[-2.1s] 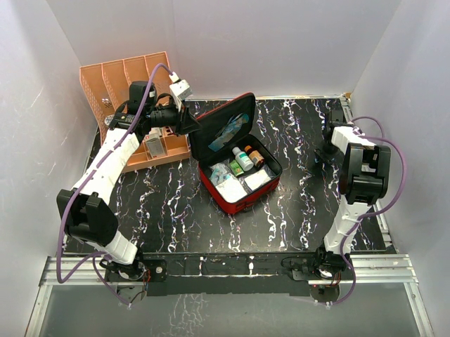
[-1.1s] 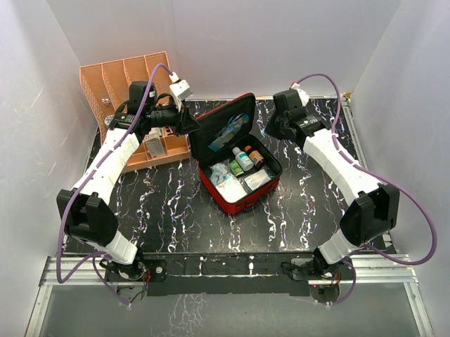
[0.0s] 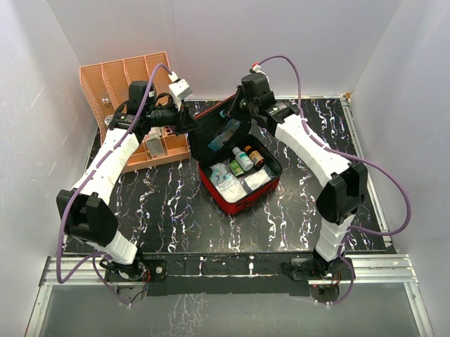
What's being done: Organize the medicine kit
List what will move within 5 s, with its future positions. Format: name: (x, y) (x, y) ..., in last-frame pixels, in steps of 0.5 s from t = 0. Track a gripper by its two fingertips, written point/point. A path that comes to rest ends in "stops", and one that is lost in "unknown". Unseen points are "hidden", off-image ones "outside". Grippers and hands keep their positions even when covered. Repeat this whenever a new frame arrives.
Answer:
red first-aid case: (236, 156) (236, 156) (236, 157) (238, 164) (240, 168) stops
small blue packet: (224, 114) (224, 126) (229, 128) (237, 138) hidden hidden hidden hidden hidden hidden hidden
robot's left gripper: (200, 125)/(201, 126) (201, 126)/(202, 127) (201, 128)/(202, 129) (214, 145)/(214, 146) (223, 163)/(223, 164) (231, 171)/(233, 177) (226, 164)/(231, 172) (197, 157)/(210, 164) (194, 165)/(208, 169) (207, 162)/(207, 162) (215, 145)/(215, 145)
robot's right gripper: (224, 112)/(224, 112) (226, 124)/(226, 124) (227, 113)/(233, 115) (253, 89)/(260, 93) (254, 105)/(261, 108) (255, 115)/(262, 118) (256, 119)/(264, 122) (269, 134)/(276, 135) (267, 140)/(275, 140) (270, 147)/(274, 147) (279, 163)/(283, 163)

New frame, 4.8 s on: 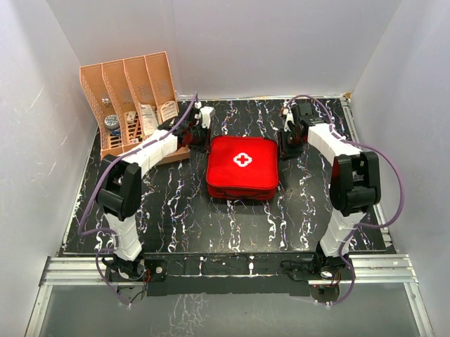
red first-aid case: (243, 168) (242, 163) (238, 162) (239, 165) (239, 168) (239, 170) (238, 171) (238, 170) (245, 167) (263, 166) (273, 167)
robot's left gripper: (211, 151)/(211, 151) (226, 134)/(226, 134) (235, 129)/(235, 129) (250, 133)/(251, 133) (260, 136)/(260, 136) (249, 134)/(257, 139) (208, 140)/(221, 146) (200, 164)/(212, 168) (216, 156)/(216, 156) (243, 140)/(243, 140) (258, 139)/(258, 139)
robot's right gripper: (277, 159)/(280, 159) (272, 168)/(276, 168) (256, 180)/(259, 180) (236, 189)/(239, 189) (234, 189)/(236, 189) (242, 149)/(254, 149) (255, 164)/(271, 165) (266, 175)/(282, 176) (268, 177)/(272, 177) (274, 184)/(278, 185) (273, 191)/(276, 192)

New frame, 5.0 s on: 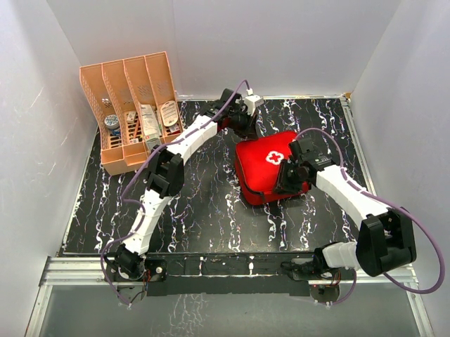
robot's left gripper: (258, 139)/(258, 139) (261, 139)/(261, 139) (255, 137)/(255, 138) (219, 130)/(230, 135) (225, 154)/(234, 155) (239, 165)/(240, 165) (244, 152)/(249, 152) (217, 141)/(234, 145) (198, 165)/(212, 179) stops
robot's right gripper: (273, 191)/(276, 192) (258, 199)/(260, 200) (260, 169)/(263, 170) (298, 166)/(314, 169) (299, 170)/(314, 172) (302, 172)/(307, 173) (305, 174)/(310, 175) (309, 141)/(335, 143) (267, 171)/(284, 158) (268, 188)/(278, 169) (268, 195)/(275, 178)

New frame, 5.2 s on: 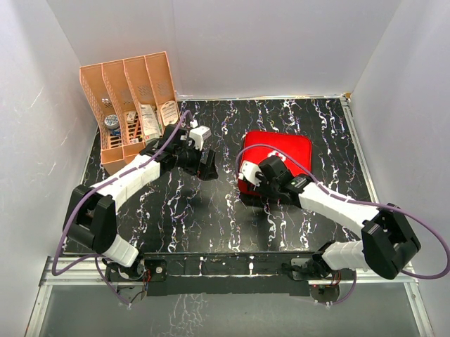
robot's left gripper: (201, 167)/(217, 175) (210, 172)/(222, 176) (230, 173)/(236, 172) (245, 175)/(250, 173) (247, 177)/(252, 175) (251, 178)/(253, 178) (254, 178)/(254, 178) (243, 172)/(243, 172) (241, 171)/(241, 171) (242, 173)/(242, 173) (244, 179)/(244, 179)
robot's right gripper: (270, 188)/(274, 180) (271, 181)/(273, 178) (271, 180)/(272, 177) (271, 180)/(272, 177) (271, 180)/(273, 177) (271, 180)/(273, 177) (272, 180)/(274, 177) (272, 181)/(274, 178) (272, 183)/(274, 180) (268, 184)/(276, 173) (257, 187)/(268, 173)

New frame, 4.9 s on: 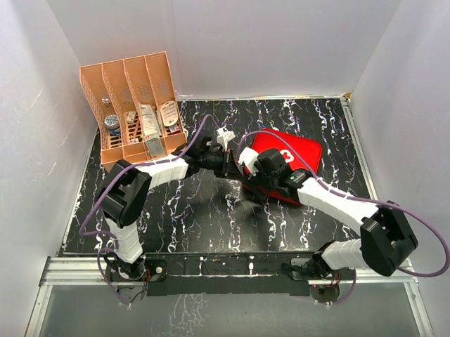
robot's left gripper: (244, 179)/(244, 179) (244, 178)/(244, 178) (242, 175)/(242, 175) (239, 166)/(239, 166) (230, 159)/(230, 159) (230, 169)/(236, 168) (234, 177)/(236, 176) (242, 182)/(244, 182) (248, 179)/(249, 179) (248, 180)/(249, 180) (250, 184)/(251, 183)
robot's right gripper: (258, 187)/(268, 172) (252, 180)/(258, 172) (253, 178)/(253, 177) (252, 178)/(253, 176) (252, 178)/(253, 177) stops

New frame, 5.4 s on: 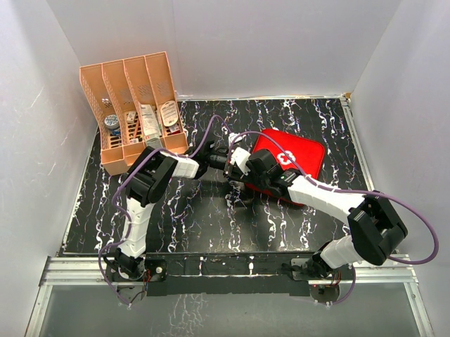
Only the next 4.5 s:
robot's left gripper: (251, 182)/(251, 181) (252, 180)/(252, 180) (251, 179)/(251, 179) (249, 178)/(249, 178) (242, 177)/(242, 177) (241, 173)/(241, 173) (241, 174)/(241, 174) (242, 179)/(242, 179) (241, 180)/(241, 185) (248, 177)/(247, 181)

